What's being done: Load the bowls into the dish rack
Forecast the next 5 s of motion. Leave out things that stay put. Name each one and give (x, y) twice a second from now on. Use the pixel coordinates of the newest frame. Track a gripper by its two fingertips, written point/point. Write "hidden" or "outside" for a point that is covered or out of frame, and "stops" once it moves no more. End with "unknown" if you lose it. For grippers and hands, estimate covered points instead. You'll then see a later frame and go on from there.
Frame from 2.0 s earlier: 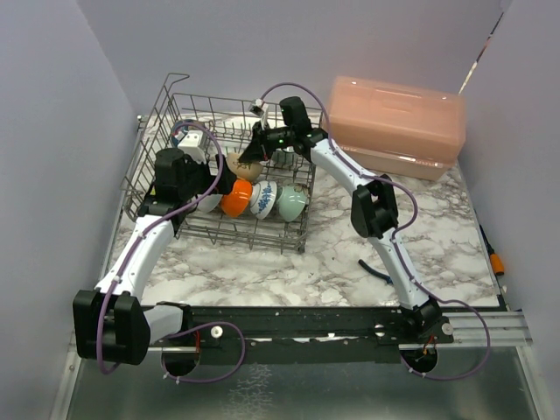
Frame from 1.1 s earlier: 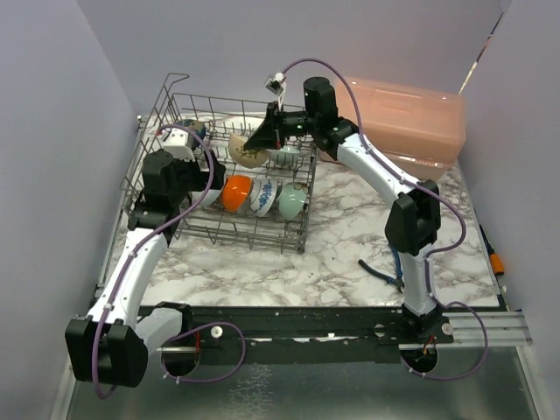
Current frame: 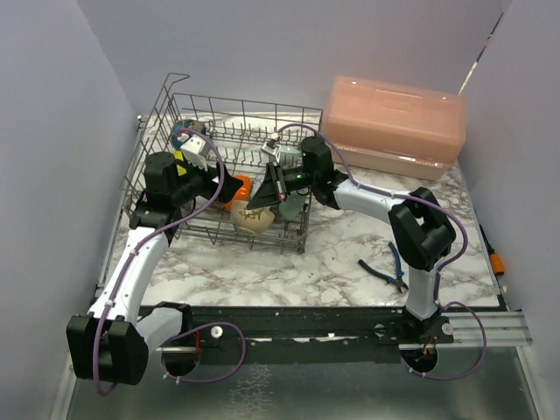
beige patterned bowl: (252, 218) (262, 227) (262, 228) (263, 228) (260, 228) (253, 226) (244, 224) (240, 224) stops
robot's left gripper: (222, 171)/(243, 181) (221, 171)/(243, 181) (222, 172)/(244, 183) (235, 183)/(248, 191) (244, 191)/(259, 206) (245, 193)/(257, 210) (234, 186)/(250, 204) (213, 172)/(240, 186) (201, 168)/(231, 175) stops
robot's right gripper: (247, 209)/(247, 209) (250, 208)/(258, 208) (266, 202)/(270, 199) (287, 224)/(287, 224) (279, 231)/(280, 231) (268, 221)/(268, 221) (256, 207)/(256, 207) (255, 219)/(258, 211) (234, 225)/(235, 217) (235, 229)/(235, 229) (229, 225)/(229, 225)

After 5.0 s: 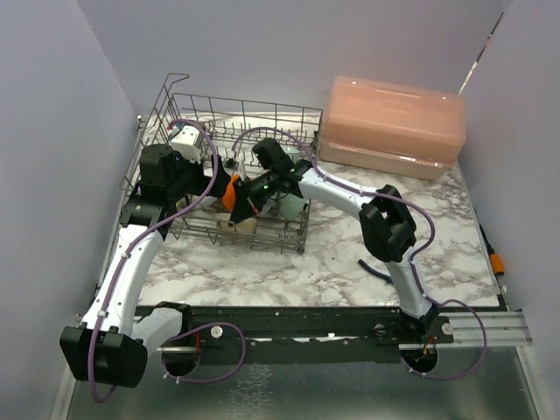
beige patterned bowl: (237, 224) (238, 222) (239, 218) (241, 212) (241, 211) (240, 211) (233, 217) (226, 221) stops
robot's left gripper: (200, 170)/(230, 176) (201, 170)/(230, 177) (204, 171)/(233, 178) (207, 172)/(235, 179) (209, 172)/(237, 179) (210, 173)/(237, 181) (210, 192)/(236, 197) (214, 207)/(243, 215) (185, 187)/(217, 188) stops
robot's right gripper: (229, 225)/(229, 225) (235, 218)/(235, 218) (234, 208)/(238, 208) (245, 194)/(251, 192) (247, 194)/(248, 194) (246, 196)/(246, 196) (251, 203)/(252, 203) (263, 238)/(265, 237) (255, 228)/(262, 219) (231, 221)/(235, 208) (225, 229)/(225, 225)

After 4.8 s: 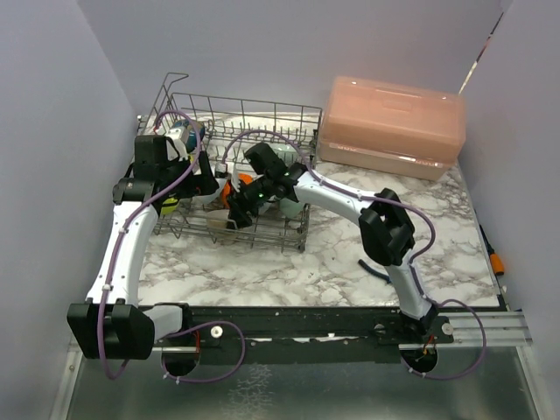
beige patterned bowl: (227, 221) (230, 221) (232, 218) (237, 218) (244, 219) (249, 217) (256, 215) (267, 213) (279, 211) stops
mint green bowl: (292, 203) (292, 203) (292, 203) (292, 203) (293, 202) (294, 201) (295, 199) (297, 197) (299, 194) stops
robot's left gripper: (189, 188)/(218, 185) (184, 184)/(214, 182) (195, 181)/(220, 184) (218, 198)/(236, 202) (235, 206)/(240, 208) (229, 198)/(244, 203) (232, 195)/(245, 201) (233, 189)/(250, 201) (260, 183)/(264, 204) (274, 189)/(275, 215) (277, 191)/(277, 217)
robot's right gripper: (227, 231)/(228, 220) (223, 228)/(223, 227) (231, 214)/(231, 214) (232, 215)/(232, 215) (234, 218)/(237, 218) (241, 211)/(244, 210) (246, 207)/(248, 206) (265, 196)/(267, 195) (272, 195)/(273, 194) (274, 191)/(275, 191) (275, 191)/(281, 188)

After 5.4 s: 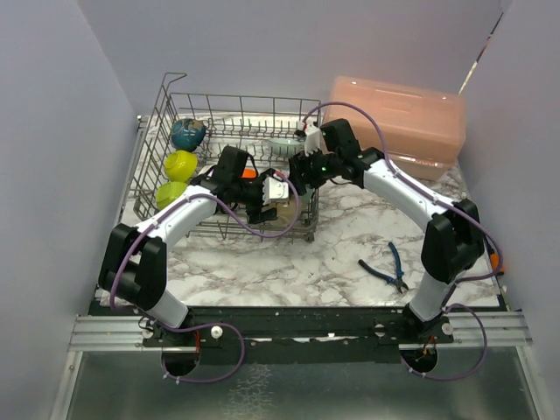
beige patterned bowl: (282, 210) (281, 210) (280, 210) (277, 216) (272, 224) (268, 227) (268, 228) (268, 228) (268, 228) (264, 228) (253, 230)
pink plastic box: (395, 128) (395, 128) (395, 128) (395, 128) (395, 128) (395, 128) (395, 128) (395, 128) (395, 128) (405, 130) (419, 135)
mint green bowl: (300, 192) hidden hidden hidden (298, 197) (297, 199) (297, 199) (297, 199) (297, 199) (295, 202) (287, 212)
white bowl: hidden hidden hidden hidden hidden hidden hidden (212, 186) (212, 186) (214, 181) (218, 175)
dark teal bowl: (187, 135) (187, 135) (187, 135) (188, 135) (188, 136) (188, 136) (188, 136) (188, 136) (188, 136) (198, 130) (218, 124)
yellow-green bowl: (180, 165) (180, 165) (180, 165) (180, 166) (180, 167) (179, 167) (179, 167) (179, 167) (179, 167) (184, 160) (197, 150)
lime green bowl: (172, 196) (172, 196) (172, 196) (171, 196) (170, 197) (168, 198) (168, 198) hidden hidden (172, 186) (177, 176)
robot's left gripper: (279, 195)/(279, 219) (278, 196)/(279, 218) (277, 196)/(281, 216) (277, 197)/(281, 217) (270, 199)/(276, 226) (260, 195)/(269, 223) (230, 158)/(257, 180) (168, 189)/(203, 178) (160, 232)/(186, 210) (174, 218)/(178, 212) (169, 199)/(173, 195)
robot's right gripper: (285, 191)/(300, 182) (289, 207)/(301, 192) (284, 216)/(294, 197) (281, 215)/(289, 197) (275, 220)/(279, 206) (272, 220)/(274, 207) (278, 230)/(285, 216) (300, 177)/(316, 170) (302, 167)/(312, 164) (306, 171)/(312, 169) (300, 192)/(302, 191)

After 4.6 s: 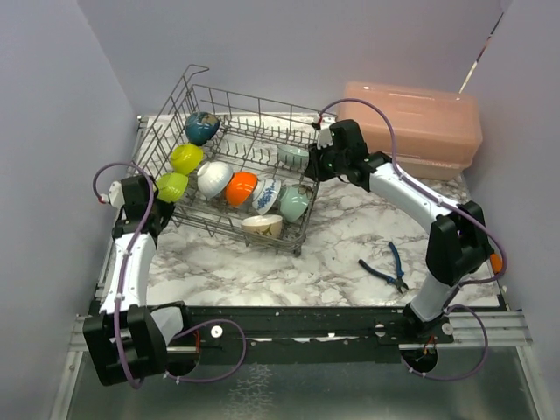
beige patterned bowl: (263, 228) (249, 232) (238, 232) (231, 227) (228, 226) (228, 226) (225, 223) (222, 220) (225, 223) (229, 226) (230, 227)
wire dish rack: (233, 165) (242, 166) (250, 166) (256, 165) stops
pink plastic box: (409, 130) (423, 137) (430, 142) stops
blue and white floral bowl: (266, 195) (262, 201) (259, 204) stops
mint green bowl: (294, 203) (285, 216) (277, 222) (271, 223) stops
white bowl: (214, 178) (219, 173) (224, 168) (228, 164) stops
dark teal bowl: (201, 128) (224, 122) (243, 118) (256, 116) stops
yellow-green bowl: (186, 157) (201, 148) (214, 140) (224, 134) stops
lime green bowl: (172, 186) (179, 172) (187, 159) (195, 151) stops
pale celadon bowl: (293, 156) hidden hidden hidden hidden hidden (312, 187) (312, 187) hidden hidden hidden
robot's left gripper: (171, 210)/(173, 207) (169, 194)/(173, 190) (169, 175)/(174, 171) (174, 162)/(178, 159) (156, 163)/(180, 152) (126, 146)/(156, 131) (167, 151)/(197, 146) (178, 162)/(208, 164) (184, 173)/(213, 176) (186, 174)/(215, 178) (182, 172)/(212, 174)
robot's right gripper: (308, 175)/(311, 173) (292, 200)/(294, 199) (258, 241)/(259, 239) (249, 240)/(254, 230) (229, 232)/(236, 219) (222, 236)/(222, 235) (220, 221)/(220, 221) (217, 211)/(217, 211) (214, 216)/(217, 216) (219, 210)/(223, 209) (215, 224)/(221, 221)

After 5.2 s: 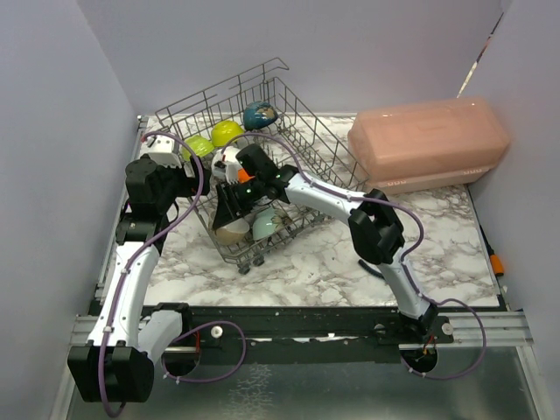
beige patterned bowl: (230, 228) (229, 228) (234, 212) (250, 195) (270, 179) (280, 190) (282, 193) (276, 192) (264, 187) (259, 176) (258, 176)
robot's left gripper: (180, 168)/(211, 171) (181, 167)/(211, 170) (181, 167)/(211, 166) (193, 163)/(222, 167) (240, 169)/(252, 204) (266, 170)/(269, 204) (281, 182)/(278, 209) (274, 184)/(271, 208) (268, 176)/(273, 201) (243, 167)/(257, 187) (246, 164)/(259, 184)
robot's right gripper: (214, 229)/(220, 226) (216, 232)/(217, 232) (228, 214)/(228, 214) (252, 179)/(252, 179) (271, 180)/(271, 180) (276, 192)/(276, 192) (273, 196)/(273, 196) (270, 197)/(271, 189) (280, 187)/(288, 166) (286, 174)/(299, 150) (289, 180)/(292, 161)

